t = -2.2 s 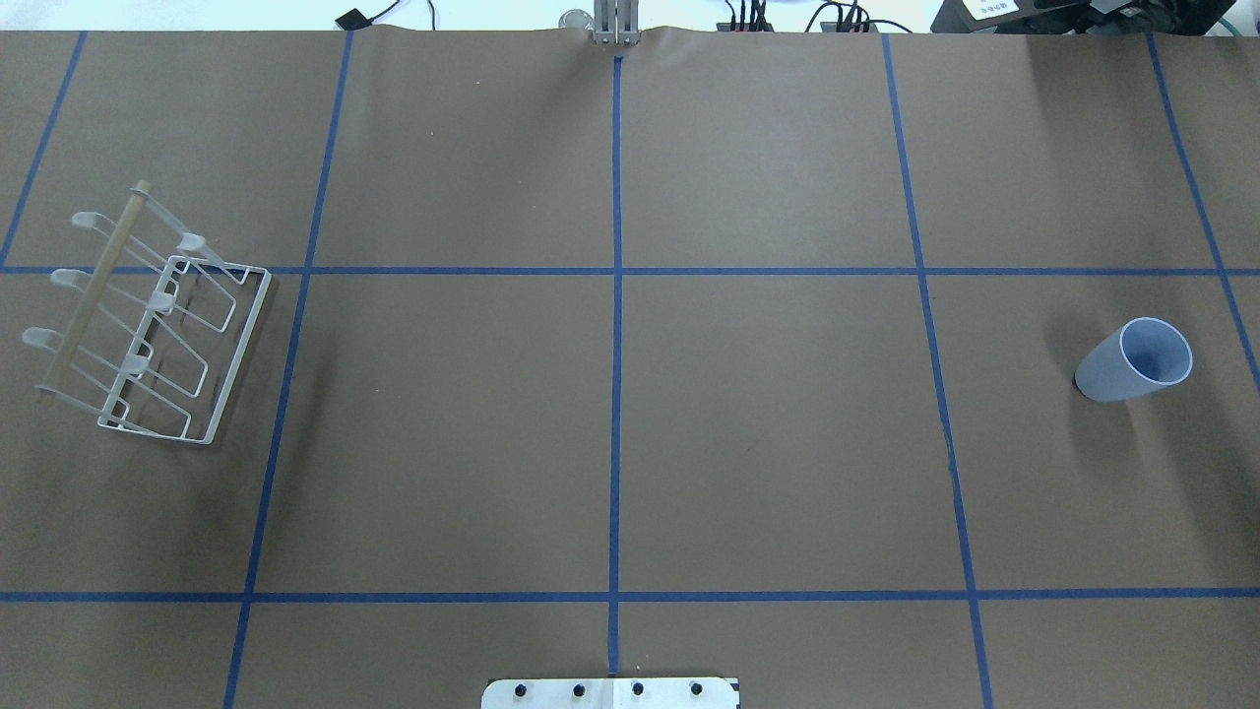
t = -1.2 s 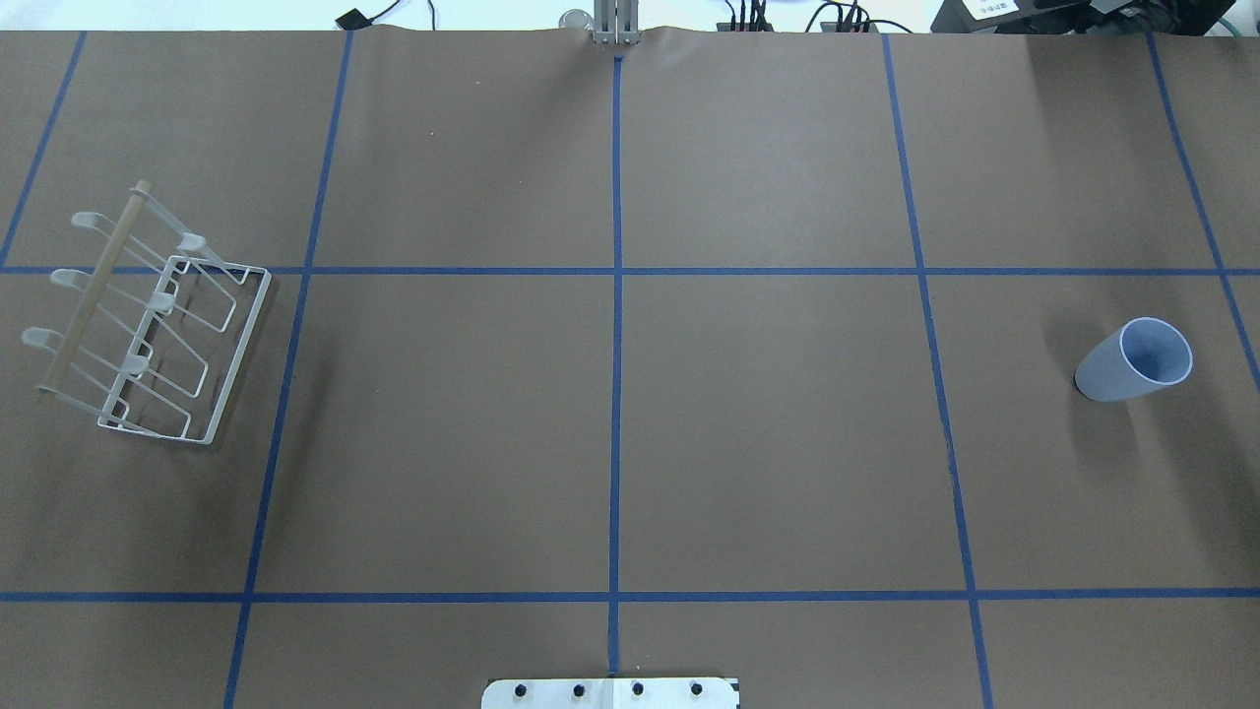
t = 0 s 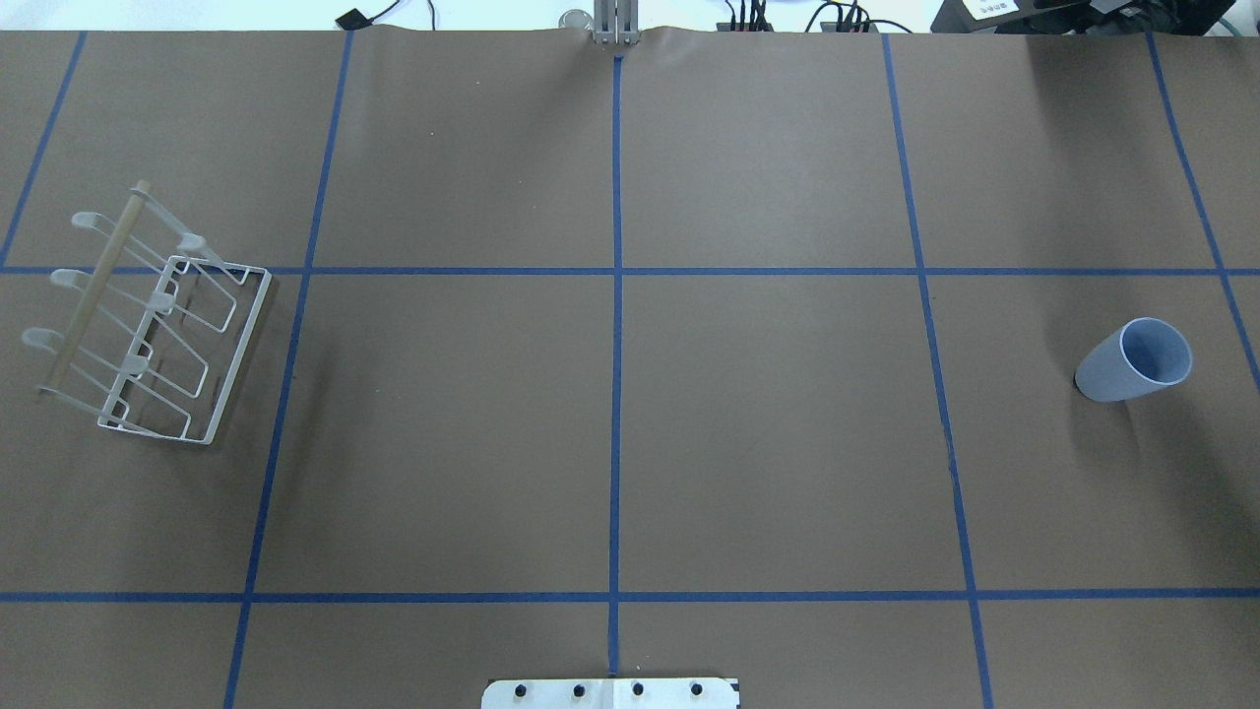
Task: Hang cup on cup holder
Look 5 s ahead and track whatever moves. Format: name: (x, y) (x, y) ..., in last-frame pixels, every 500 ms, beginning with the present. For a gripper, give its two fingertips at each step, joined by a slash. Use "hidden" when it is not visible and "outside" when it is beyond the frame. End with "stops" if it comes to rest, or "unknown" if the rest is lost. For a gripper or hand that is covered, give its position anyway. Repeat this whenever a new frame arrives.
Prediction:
light blue cup: (1134, 360) (1134, 360) (1134, 360) (1134, 360) (1128, 357) (1113, 349) (1026, 311) (870, 247) (729, 283) (660, 334) (608, 378)
left gripper: outside outside outside outside outside outside outside (10, 136)/(0, 158) (130, 128)/(84, 157) (226, 127)/(211, 183) (344, 155)/(354, 239)
right gripper: outside (1217, 281)/(1227, 290) (1189, 327)/(1199, 335) (1170, 348)/(1180, 356) (1159, 343)/(1166, 350) (1145, 329)/(1149, 335) (1063, 294)/(1067, 300) (913, 238)/(915, 244) (776, 287)/(778, 291) (712, 338)/(713, 342) (678, 380)/(676, 384)

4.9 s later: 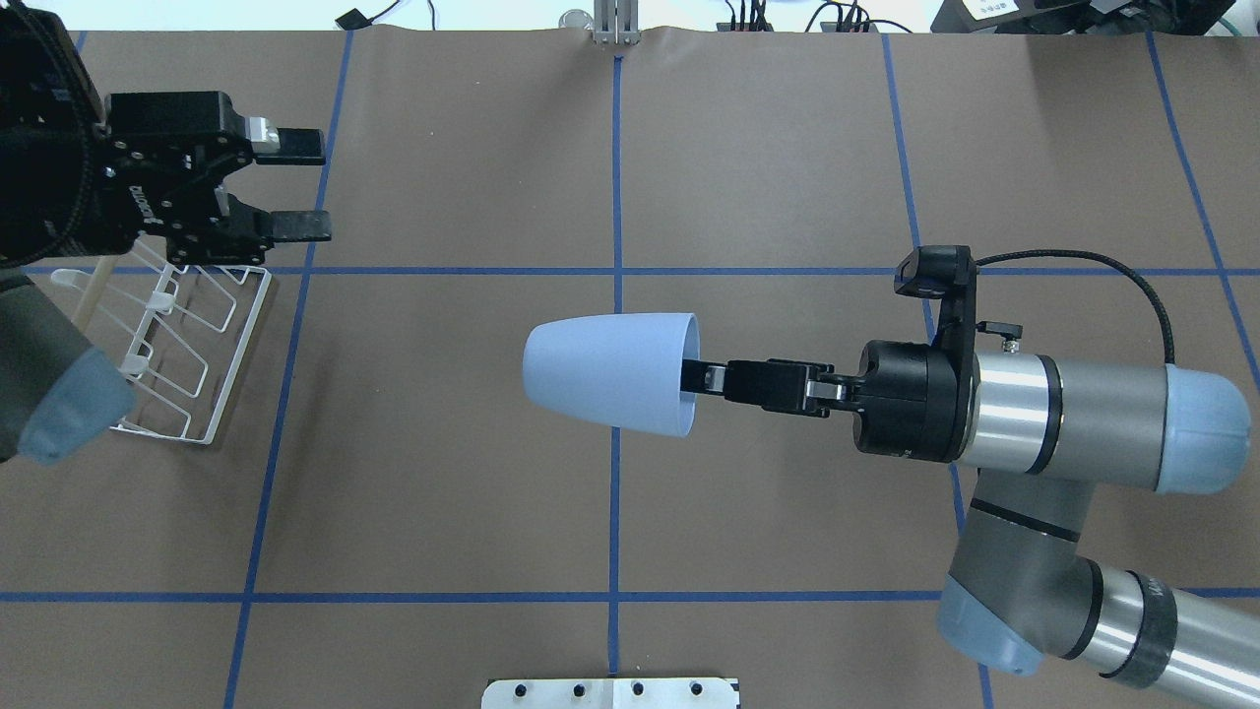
light blue cup: (614, 372) (589, 396) (587, 398) (585, 389) (586, 381) (584, 388) (574, 396) (522, 303) (425, 179) (281, 99) (166, 101)
left gripper: (321, 146)/(329, 226) (414, 180)/(427, 277) (486, 245)/(490, 340) (526, 295)/(517, 386) (545, 321)/(531, 409) (554, 338)/(526, 409) (545, 346)/(514, 417) (496, 255)/(468, 328) (401, 138)/(369, 206) (270, 70)/(224, 112) (171, 74)/(122, 103)
right gripper: (681, 374)/(679, 378) (670, 398)/(665, 400) (671, 400)/(665, 402) (670, 392)/(664, 394) (671, 386)/(665, 388) (673, 380)/(670, 384) (690, 357)/(692, 367) (839, 244)/(841, 254) (943, 158)/(945, 166) (1080, 127)/(1097, 138) (1164, 178)/(1177, 182)

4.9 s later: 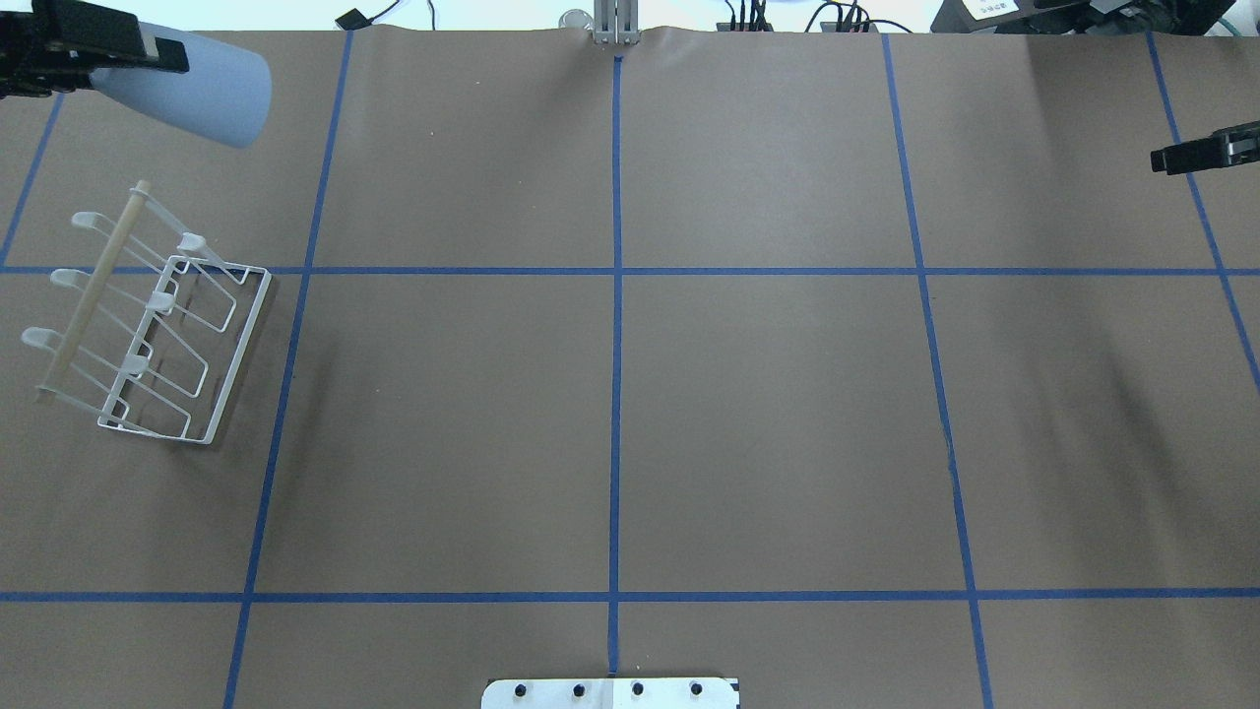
light blue cup: (183, 85) (116, 147) (120, 182) (134, 185) (149, 200) (161, 210) (187, 230) (228, 262) stops
left gripper: (185, 57)/(134, 91) (130, 123)/(87, 140) (141, 152)/(93, 164) (158, 158)/(111, 170) (170, 174)/(125, 184) (184, 187)/(139, 194) (193, 197)/(144, 198) (195, 203)/(134, 191) outside outside outside
right gripper: (1152, 160)/(1165, 163) (1199, 232)/(1209, 236) (1218, 259)/(1228, 265) (1217, 254)/(1226, 260) (1217, 260)/(1226, 266) (1219, 266)/(1229, 272) (1221, 270)/(1231, 276) (1223, 270)/(1232, 276) outside outside outside

